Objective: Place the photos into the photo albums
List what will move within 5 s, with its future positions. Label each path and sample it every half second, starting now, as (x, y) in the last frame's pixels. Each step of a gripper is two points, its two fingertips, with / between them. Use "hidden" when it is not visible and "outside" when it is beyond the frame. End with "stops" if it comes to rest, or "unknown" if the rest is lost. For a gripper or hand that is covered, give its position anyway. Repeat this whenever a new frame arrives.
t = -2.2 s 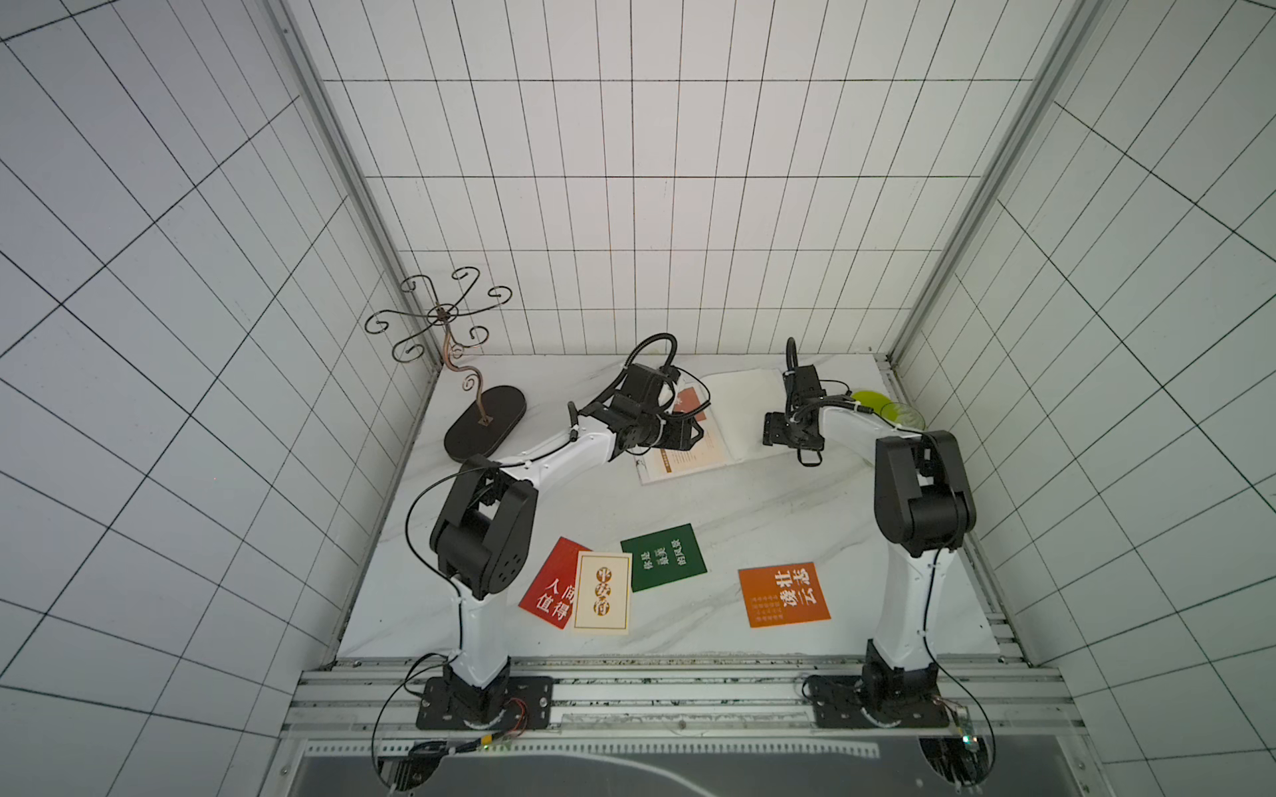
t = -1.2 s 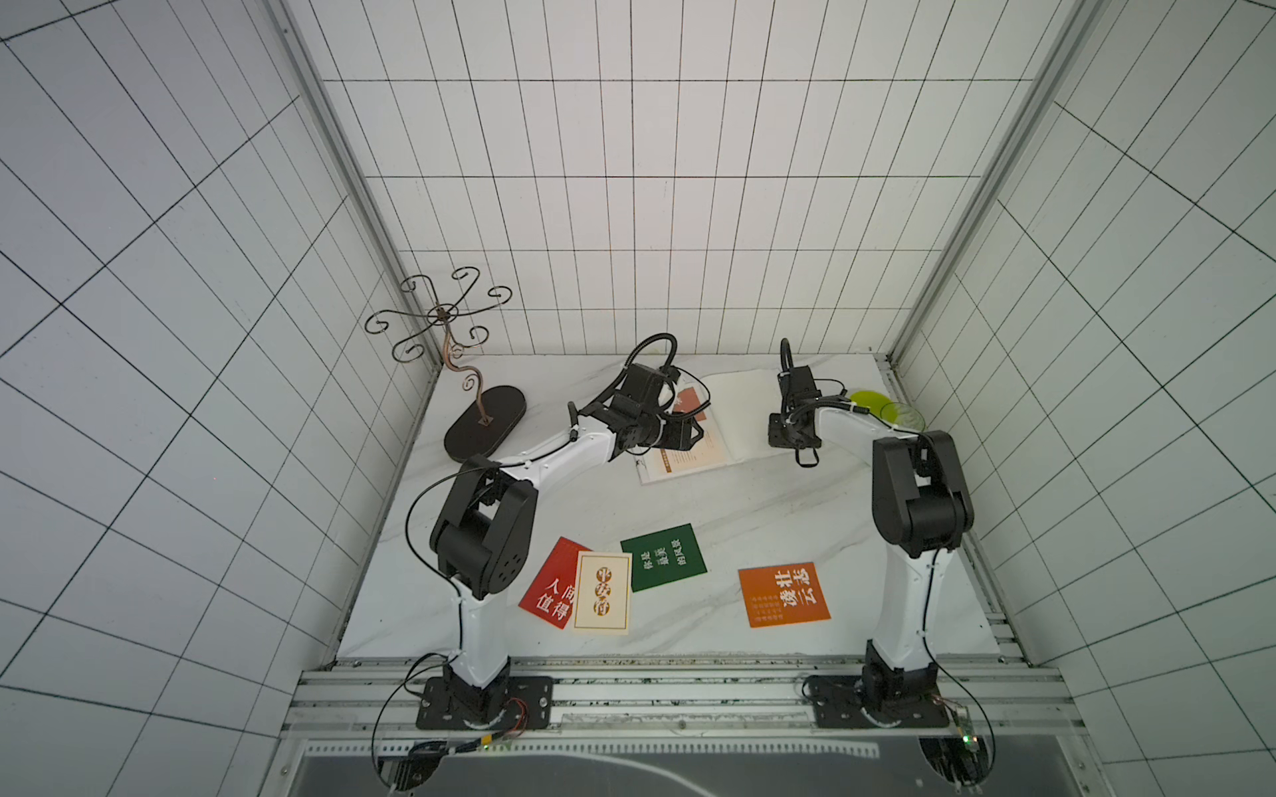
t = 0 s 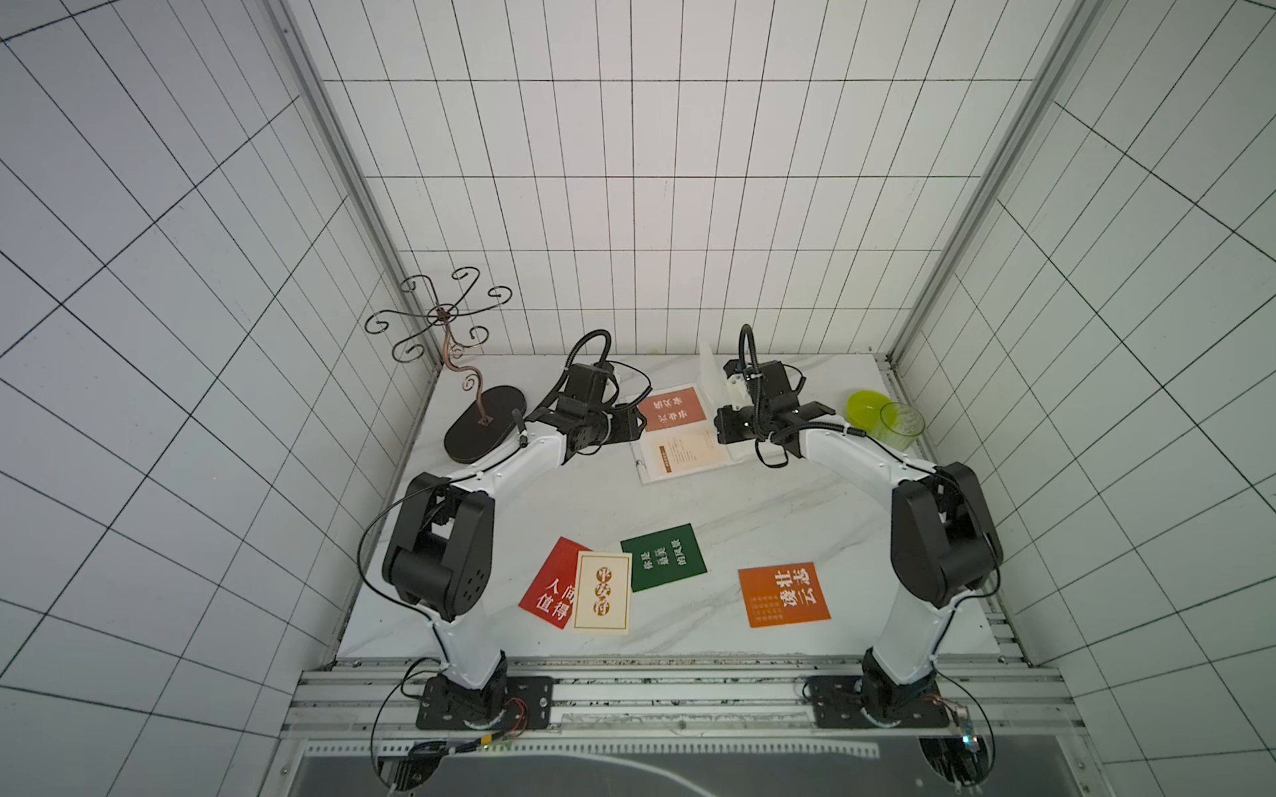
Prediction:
robot's left gripper: (625, 425)/(646, 422) (615, 433)/(636, 429) (599, 449)/(621, 445) (631, 482)/(654, 484) (645, 546)/(667, 551) (644, 575)/(665, 580) stops
robot's right gripper: (715, 423)/(716, 422) (684, 448)/(697, 445) (675, 444)/(692, 440) (693, 467)/(712, 465) (690, 503)/(707, 504) (682, 517)/(696, 518) (678, 522)/(691, 523) stops

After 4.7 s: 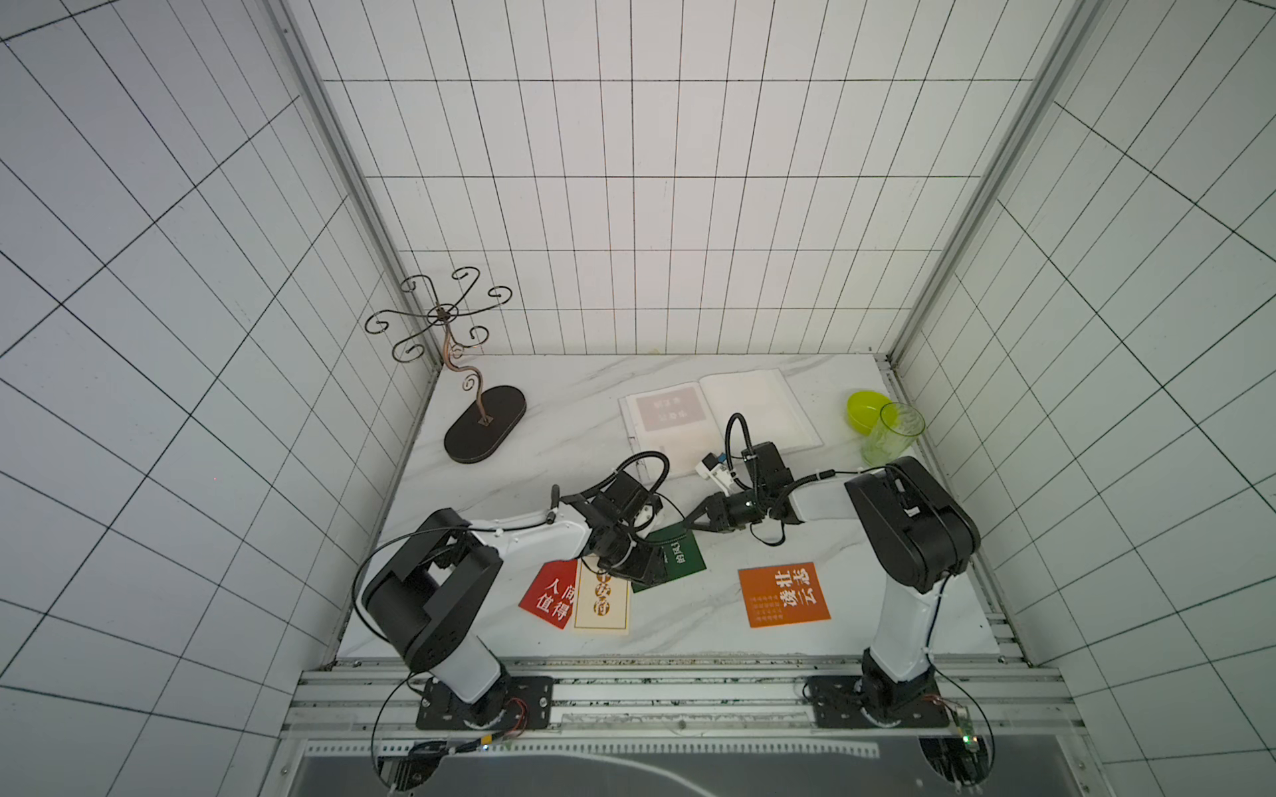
green card with white text: (664, 556) (664, 556) (686, 528) (683, 467) (679, 424) (677, 424) (677, 427) (676, 420) (674, 409) (719, 383) (751, 381)
robot's left gripper: (645, 575)/(664, 580) (644, 573)/(664, 579) (657, 509)/(679, 517) (614, 415)/(639, 420) (627, 405)/(646, 416) (630, 408)/(642, 417) (643, 416)/(643, 416) (641, 408)/(641, 408) (638, 399)/(639, 400) (637, 366)/(655, 367) (685, 411)/(707, 413)
robot's right gripper: (682, 526)/(686, 526) (685, 528)/(685, 528) (711, 501)/(712, 501) (719, 431)/(720, 431) (722, 397)/(722, 396) (725, 398)/(725, 397) (723, 401)/(722, 398) (720, 410)/(715, 399) (710, 410)/(710, 409) (752, 359)/(753, 359) (775, 389)/(776, 390)

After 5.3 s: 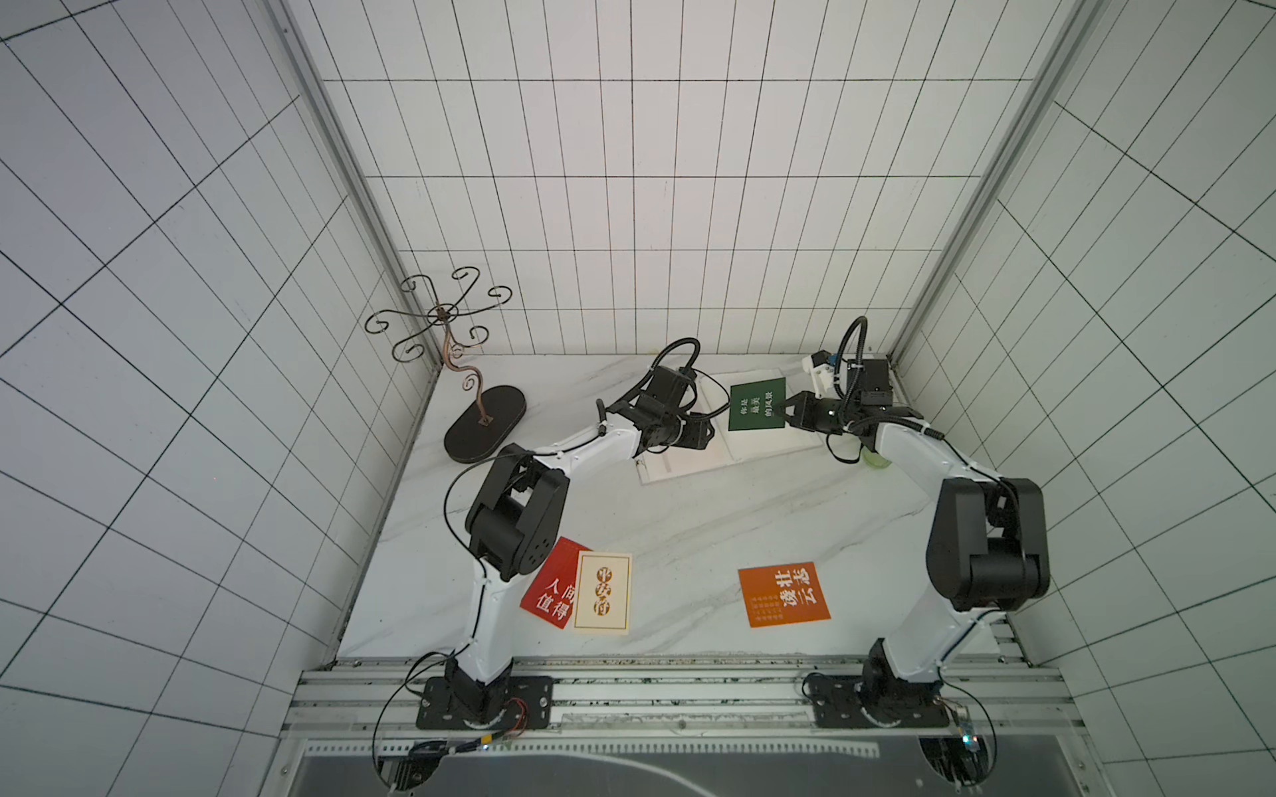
green card with white text: (758, 404) (754, 414) (751, 423) (748, 427) (741, 430) (734, 437) (729, 440) (728, 440) (728, 440) (721, 441) (709, 442)
robot's left gripper: (692, 430)/(713, 433) (679, 456)/(699, 458) (670, 454)/(690, 455) (668, 454)/(687, 456) (666, 457)/(686, 457) (665, 458)/(684, 458) (649, 465)/(668, 464) (642, 466)/(661, 465) stops
robot's right gripper: (775, 408)/(776, 408) (774, 416)/(775, 416) (769, 424)/(769, 425) (769, 430)/(770, 430) (758, 434)/(758, 434) (755, 440)/(756, 440) (751, 441)/(752, 441) (747, 436)/(760, 441) (755, 437)/(765, 440) (749, 434)/(754, 436) (728, 432)/(735, 433)

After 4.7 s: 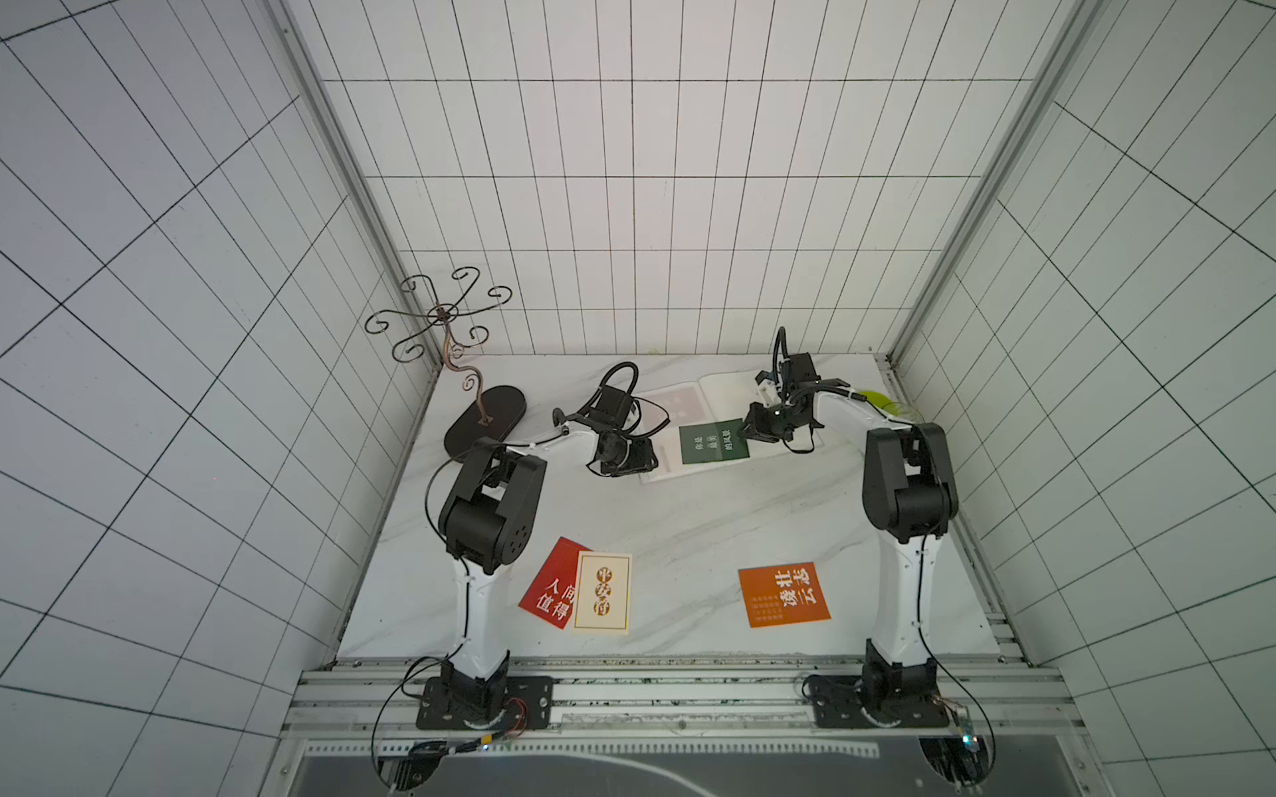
green card with white text: (714, 442) (705, 442) (700, 444) (698, 443) (695, 442) (687, 443) (680, 445) (677, 446) (676, 446) stops
robot's left gripper: (638, 468)/(657, 465) (636, 468)/(655, 464) (631, 462)/(650, 458) (631, 460)/(650, 456) (631, 460)/(650, 456) (632, 460)/(650, 456) (630, 459)/(648, 454) (626, 461)/(644, 455) (628, 462)/(646, 456) (628, 463)/(645, 455) (611, 455)/(629, 447)
robot's right gripper: (737, 434)/(743, 435) (725, 433)/(732, 434) (719, 432)/(732, 435) (715, 427)/(728, 430) (711, 419)/(724, 423) (700, 422)/(713, 426) (696, 426)/(709, 431) stops

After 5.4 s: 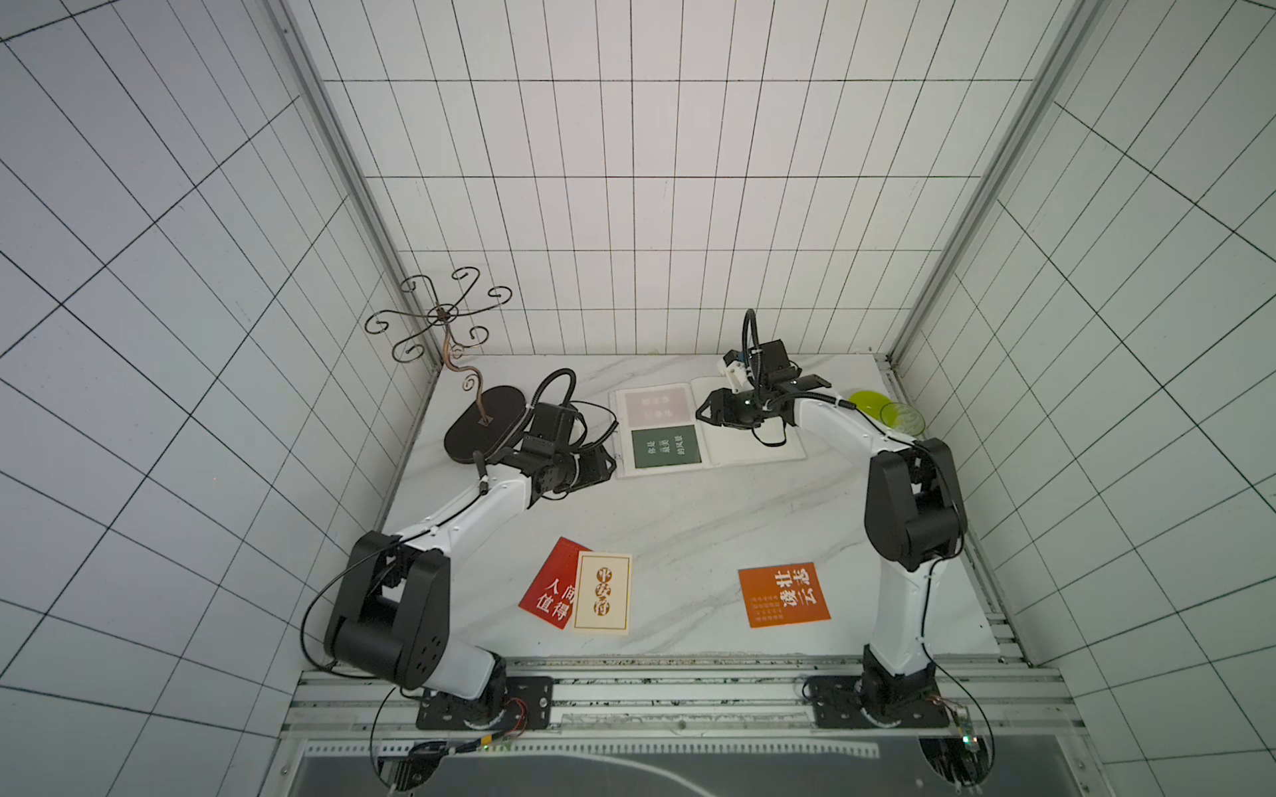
robot's left gripper: (595, 471)/(615, 464) (600, 573)/(626, 571) (578, 624)/(606, 620) stops
robot's right gripper: (696, 416)/(712, 418) (621, 476)/(634, 470) (603, 544)/(614, 536) (599, 557)/(609, 549) (604, 559)/(611, 553) (612, 558)/(616, 555) stops

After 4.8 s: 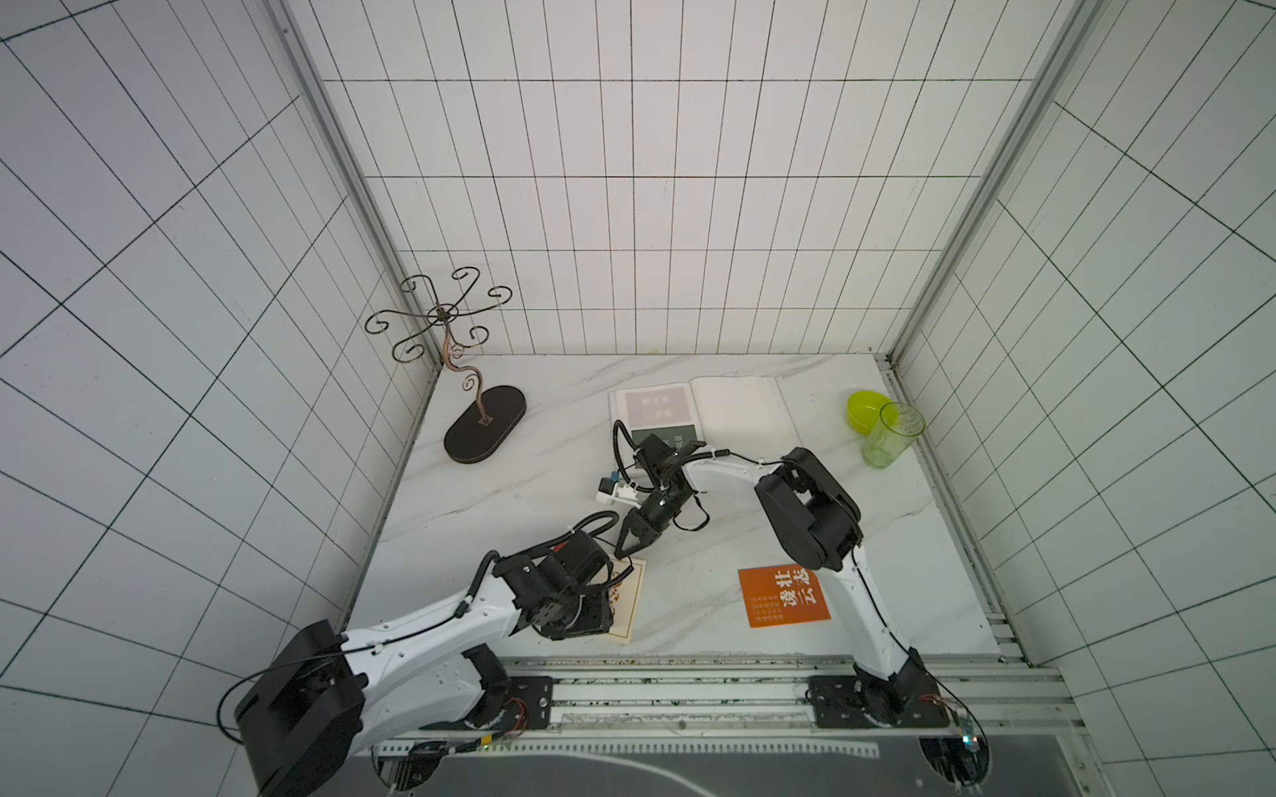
cream card with orange motif: (612, 596) (612, 598) (612, 598) (624, 546) (676, 464) (734, 400) (735, 399) (736, 397) (732, 390) (727, 391) (722, 391)
robot's left gripper: (584, 627)/(611, 622) (584, 627)/(612, 622) (583, 622)/(610, 618) (589, 528)/(618, 528) (600, 452)/(627, 451) (640, 386)/(666, 388) (651, 373)/(675, 375) (643, 380)/(665, 379) (647, 404)/(667, 402) (643, 420)/(664, 416) (642, 423)/(662, 418)
robot's right gripper: (616, 560)/(617, 559) (613, 579)/(615, 578) (614, 586)/(614, 586) (627, 537)/(627, 537) (679, 461)/(680, 460) (739, 400)/(740, 400) (755, 380)/(756, 380) (742, 401)/(742, 402) (736, 386)/(736, 386) (730, 387)/(730, 387) (725, 392)/(726, 392)

